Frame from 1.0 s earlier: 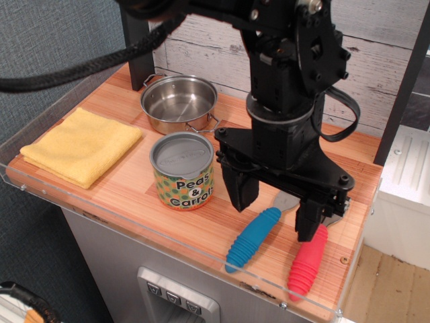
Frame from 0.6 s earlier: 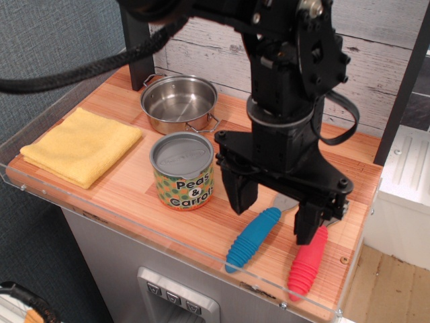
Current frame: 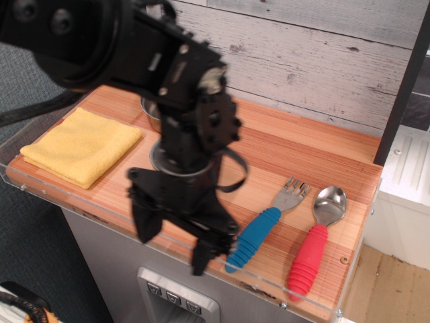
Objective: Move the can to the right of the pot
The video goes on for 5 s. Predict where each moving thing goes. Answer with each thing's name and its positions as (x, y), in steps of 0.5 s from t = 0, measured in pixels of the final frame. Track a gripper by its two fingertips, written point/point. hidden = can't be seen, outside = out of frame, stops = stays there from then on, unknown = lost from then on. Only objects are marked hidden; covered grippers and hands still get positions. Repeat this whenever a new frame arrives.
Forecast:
peas and carrots can: (183, 172) (189, 170) (195, 168) (204, 165) (224, 156) (238, 145) (262, 132) (286, 124) (313, 123) stops
black robot gripper: (149, 238)/(199, 272) (151, 212)/(192, 245) (153, 185)/(185, 219) (159, 163)/(184, 196) (179, 158)/(204, 190) (196, 149)/(223, 179) (220, 134)/(249, 164) (245, 125)/(274, 153) (271, 123)/(300, 152) (250, 133)/(284, 161) (201, 156)/(239, 182)

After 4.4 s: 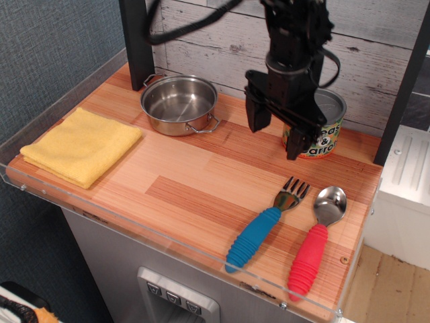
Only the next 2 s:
black robot gripper: (260, 129)/(293, 157) (211, 151)/(248, 177) (162, 174)/(202, 198) (117, 196)/(161, 219) (92, 215)/(138, 238)

